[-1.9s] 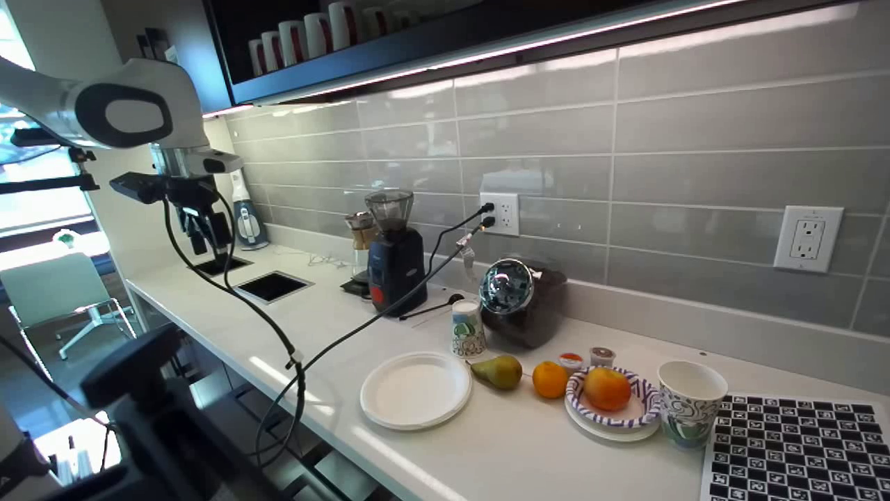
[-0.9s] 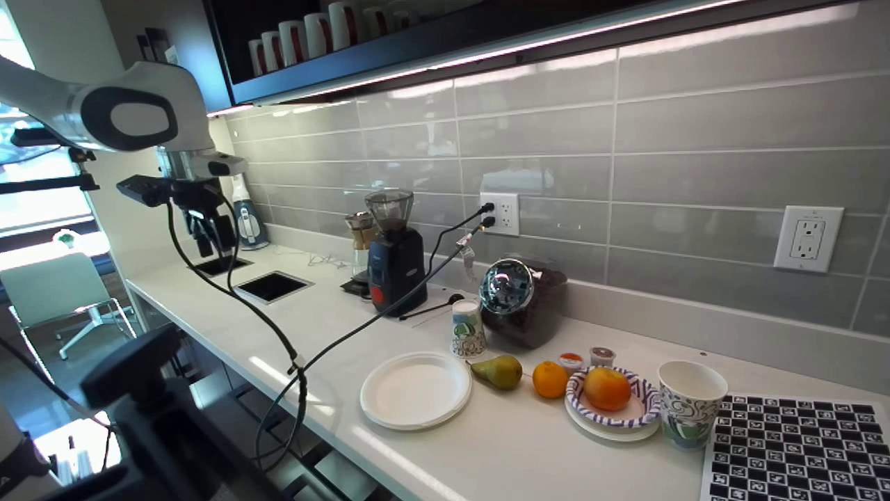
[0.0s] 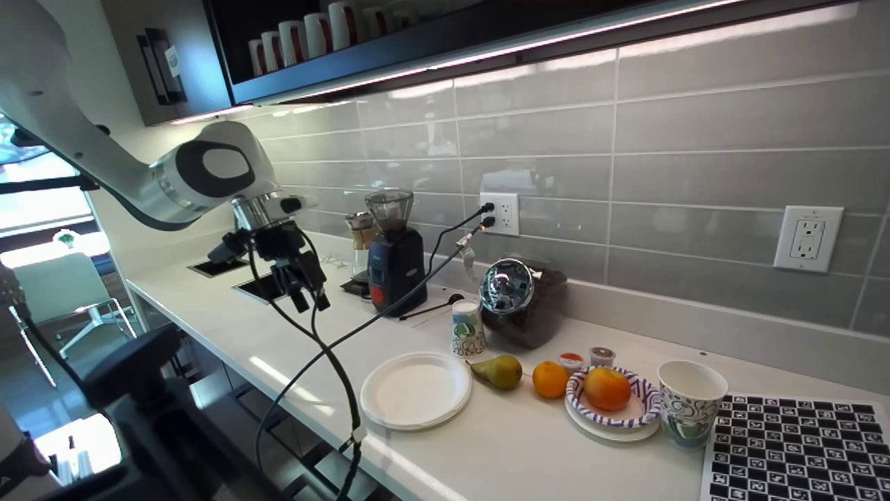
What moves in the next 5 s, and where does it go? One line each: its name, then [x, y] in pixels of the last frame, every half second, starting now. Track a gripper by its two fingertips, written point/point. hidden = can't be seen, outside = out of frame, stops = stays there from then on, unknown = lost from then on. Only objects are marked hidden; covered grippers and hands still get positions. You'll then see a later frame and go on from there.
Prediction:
gripper: [324, 306]/[305, 309] [348, 338]/[333, 338] [357, 361]/[340, 359] [356, 363]/[339, 364] [359, 360]/[344, 371] [374, 364]/[357, 379] [378, 367]/[360, 385] [382, 367]/[365, 386] [384, 375]/[374, 386] [384, 386]/[381, 389] [381, 380]/[381, 382]

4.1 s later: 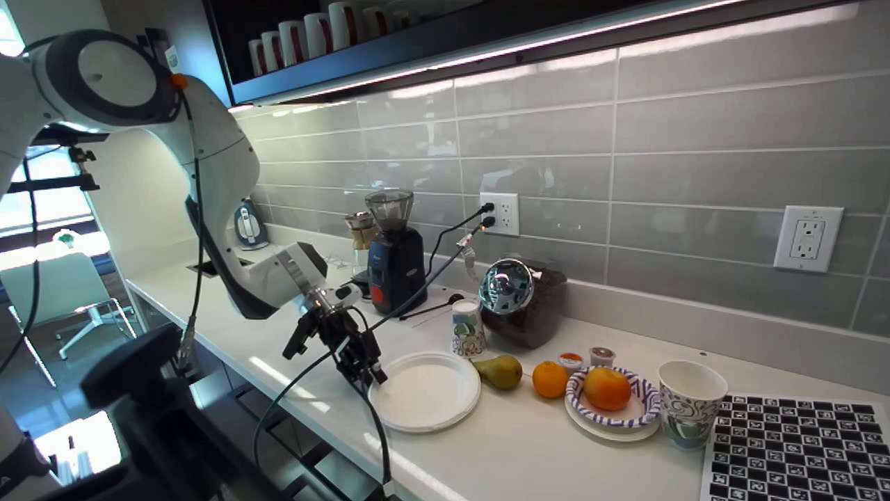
white paper plates: [424, 391] [422, 394] [420, 398] [401, 361] [378, 317] [378, 311] [364, 227] [353, 164] [341, 128] [327, 95] [319, 54]
gripper: [384, 379]/[377, 388] [384, 385]/[382, 388] [380, 376]/[380, 377] [368, 356]/[367, 357] [336, 306]/[336, 307] [337, 309]/[337, 310] [326, 241]/[326, 243] [312, 178]/[313, 180] [309, 174]/[310, 175] [292, 132]/[293, 134] [277, 86]/[278, 87]

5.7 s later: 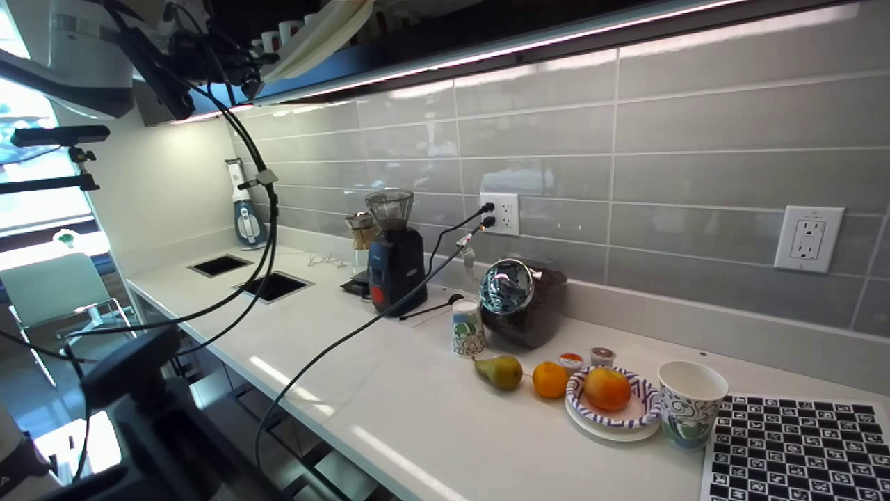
white paper plates: [318, 33] [314, 11] hidden hidden hidden hidden hidden hidden [427, 1] [432, 4] [432, 7]
gripper: [276, 57]/[277, 59] [279, 27]/[280, 30] outside outside outside outside outside outside outside outside outside/[386, 5]

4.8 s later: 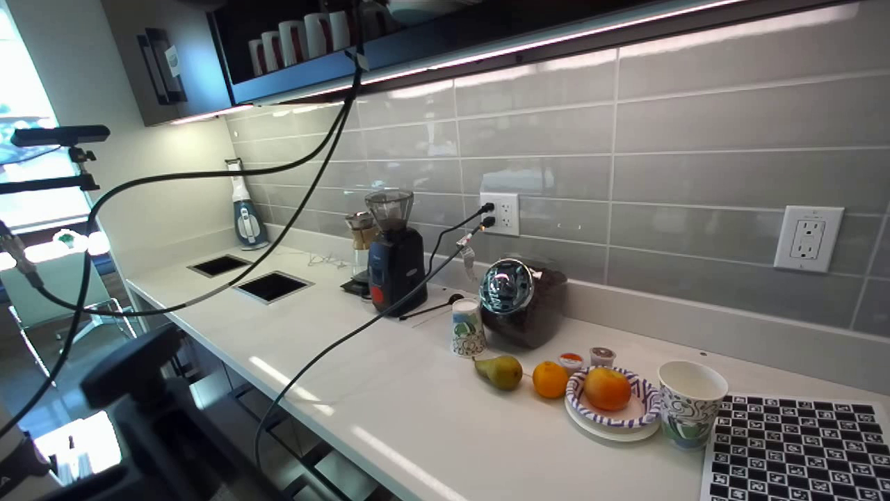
gripper: outside outside/[380, 11] outside/[355, 8] outside/[333, 18] outside/[334, 13] outside outside outside outside outside outside

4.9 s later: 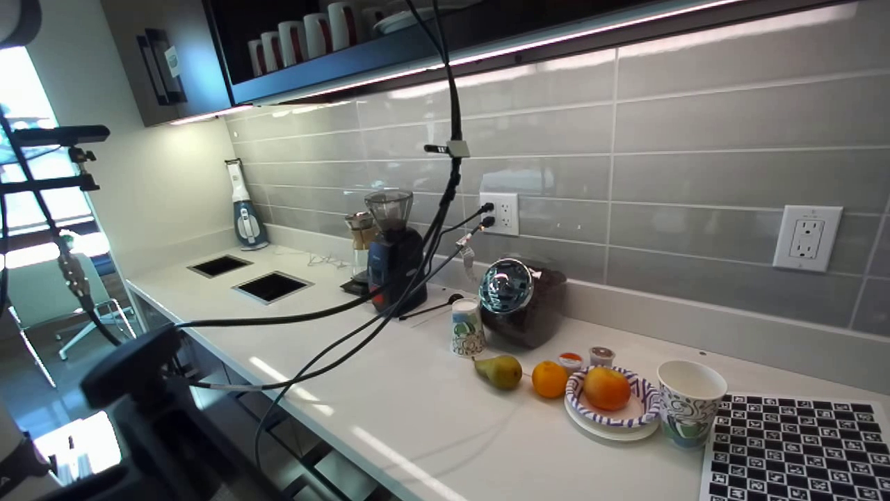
gripper: outside outside outside outside [472, 4]/outside [469, 10]/[447, 3] [468, 5]/outside [465, 1]/outside [462, 3]/outside outside outside

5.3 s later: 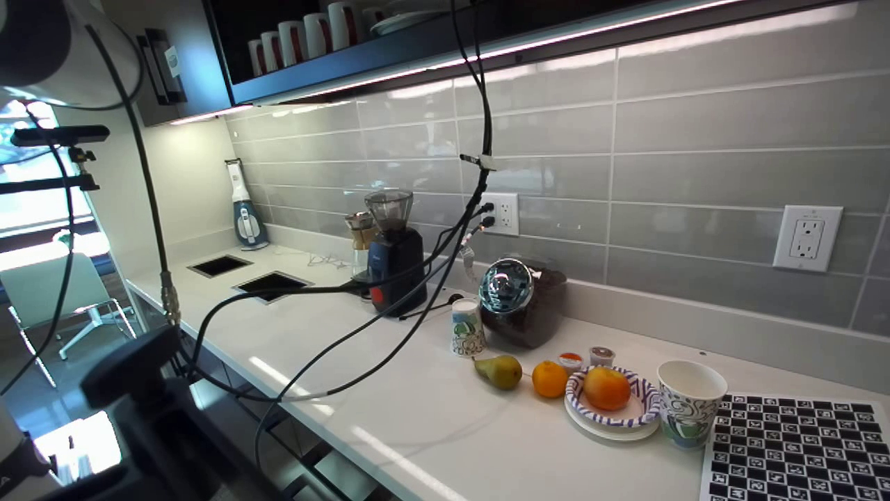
gripper: [475, 1]/outside [474, 8]/[442, 3] [469, 11]/[457, 11] [463, 6]/[462, 6] [463, 1]/[461, 1] [463, 1]/[461, 1] outside [487, 0]/[450, 2] [487, 2]/[447, 3] [478, 9]/[455, 9] [473, 11]/[460, 11]

